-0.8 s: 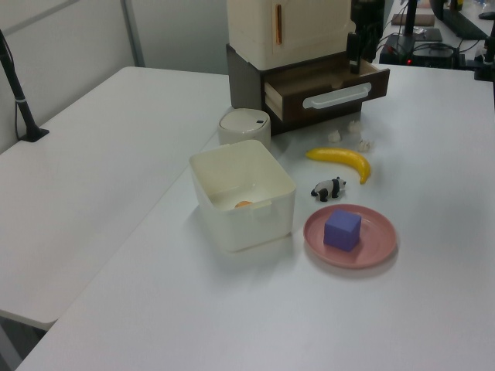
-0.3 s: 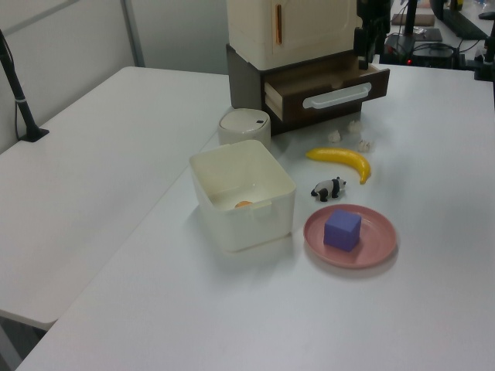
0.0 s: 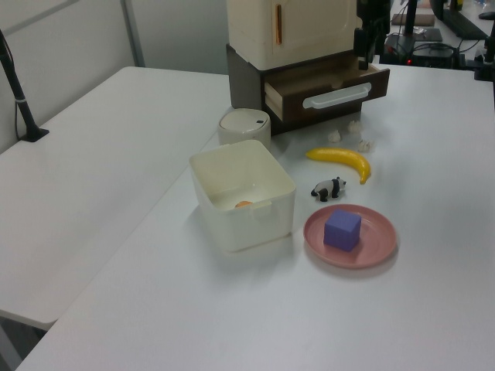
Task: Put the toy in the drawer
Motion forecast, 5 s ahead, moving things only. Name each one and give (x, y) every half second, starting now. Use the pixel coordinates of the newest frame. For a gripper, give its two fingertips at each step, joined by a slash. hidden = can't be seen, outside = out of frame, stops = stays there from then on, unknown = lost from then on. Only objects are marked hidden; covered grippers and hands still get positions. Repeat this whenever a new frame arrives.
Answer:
black and white panda toy: (329, 189) (329, 189) (329, 189) (329, 189) (329, 189) (331, 189) (334, 189) (332, 178) (320, 140) (322, 97) (330, 77)
gripper: (379, 56)/(364, 70) (378, 59)/(363, 73) (375, 72)/(361, 86) (370, 110)/(360, 127) (357, 129)/(350, 147) (336, 163)/(341, 183) (333, 180)/(336, 192) (332, 182)/(335, 192) (314, 134)/(314, 143) (319, 89)/(317, 96) (331, 71)/(328, 77)

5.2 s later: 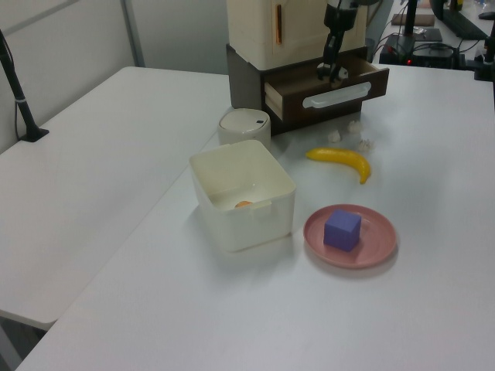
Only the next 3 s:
black and white panda toy: (333, 73) (328, 79) (326, 84) stops
gripper: (330, 69)/(327, 75) (326, 78)/(323, 84) (328, 76)/(320, 89) (325, 58)/(315, 71) (330, 82)/(321, 97) (360, 81)/(349, 97) (365, 84)/(352, 102)

